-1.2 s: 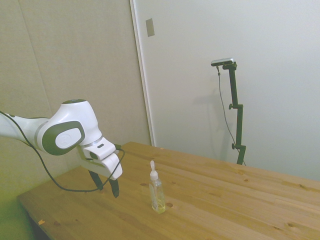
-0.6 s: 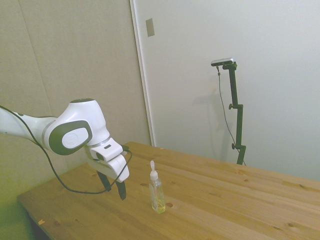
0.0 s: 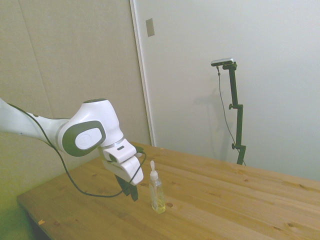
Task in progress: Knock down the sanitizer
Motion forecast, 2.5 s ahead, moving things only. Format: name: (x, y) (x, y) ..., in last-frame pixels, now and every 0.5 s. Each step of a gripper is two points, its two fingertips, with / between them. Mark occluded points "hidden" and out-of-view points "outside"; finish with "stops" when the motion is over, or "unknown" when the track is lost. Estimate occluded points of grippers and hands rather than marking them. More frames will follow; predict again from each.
clear sanitizer pump bottle: (157, 191) (157, 191) (175, 195) (183, 197) (185, 197) (186, 197)
gripper: (135, 197)/(129, 192) (146, 198)/(140, 193) (154, 187)/(154, 187) (172, 186)/(172, 186) (183, 185)/(183, 185) (183, 183)/(181, 181)

